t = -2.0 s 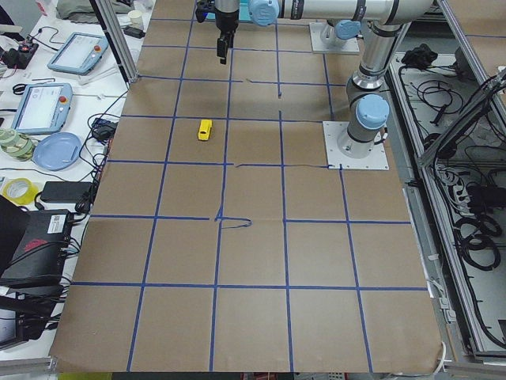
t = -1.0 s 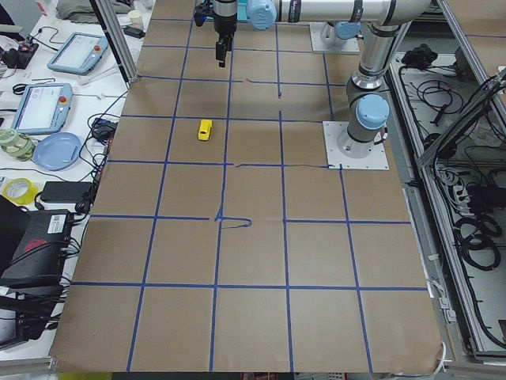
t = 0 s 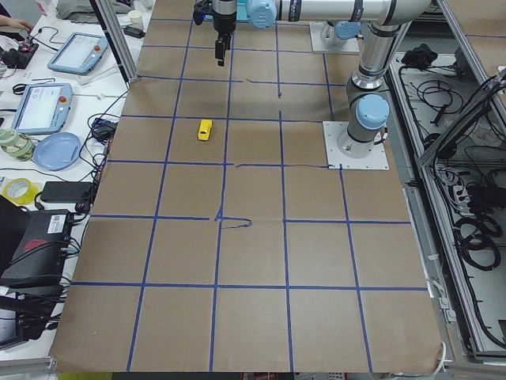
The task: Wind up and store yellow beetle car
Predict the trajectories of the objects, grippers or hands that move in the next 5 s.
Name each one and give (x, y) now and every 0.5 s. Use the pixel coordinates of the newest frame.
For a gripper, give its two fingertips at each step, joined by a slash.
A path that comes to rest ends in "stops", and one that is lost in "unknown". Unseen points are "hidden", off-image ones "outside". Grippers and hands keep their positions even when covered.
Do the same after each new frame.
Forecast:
robot's left gripper: (221, 66)/(227, 50) (222, 67)/(228, 52) (222, 67)/(228, 52) (223, 66)/(229, 51) (224, 64)/(229, 49) (224, 64)/(229, 49) (224, 64)/(229, 49) (223, 69)/(224, 53) (223, 76)/(215, 61) (218, 87)/(204, 76) (217, 103)/(200, 94)

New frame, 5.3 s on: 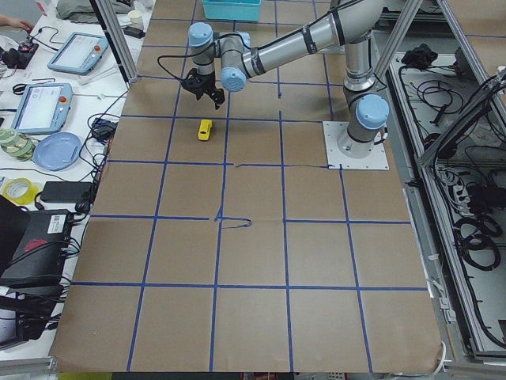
robot's left gripper: (217, 109)/(200, 101) (217, 120)/(199, 112) (214, 124)/(196, 118) (213, 128)/(195, 122) (212, 130)/(193, 125) (212, 131)/(194, 127) (207, 131)/(198, 129) stops

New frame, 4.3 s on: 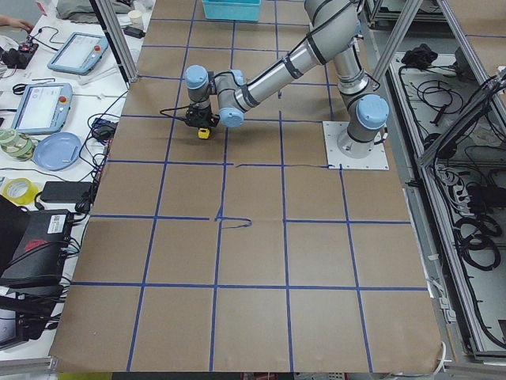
yellow toy beetle car: (205, 128) (205, 129) (205, 130) (205, 131) (205, 134) (205, 136) (205, 138) (204, 140) (204, 141) (204, 143) (204, 139)
robot's left gripper: (210, 129)/(200, 128) (210, 130)/(201, 129) (210, 131)/(201, 130) (211, 133)/(202, 131) (210, 136)/(201, 135) (210, 138)/(200, 137) (209, 139)/(200, 138) (209, 141)/(200, 140) (209, 143)/(199, 142) stops

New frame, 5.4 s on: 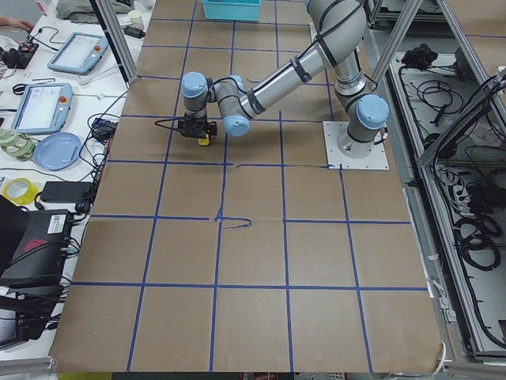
yellow toy beetle car: (205, 135) hidden hidden hidden hidden hidden (221, 67) (221, 67) (220, 67) (217, 63) (214, 58)
robot's left gripper: (209, 139)/(189, 137) (210, 131)/(189, 128) (211, 122)/(189, 118) (211, 106)/(193, 96) (212, 87)/(206, 72) (215, 78)/(217, 62) (223, 65)/(228, 50) (226, 61)/(230, 45) (230, 64)/(234, 49) stops
robot's right gripper: outside outside outside outside outside (228, 0)/outside (215, 27)/(214, 17) (222, 49)/(211, 41) (228, 61)/(211, 58) (227, 65)/(211, 65) (223, 65)/(214, 65)

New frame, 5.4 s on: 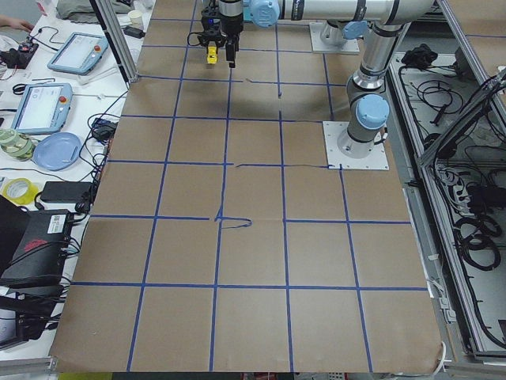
robot's right gripper: (218, 56)/(210, 56) (210, 27)/(202, 25) outside outside outside outside outside outside outside outside outside

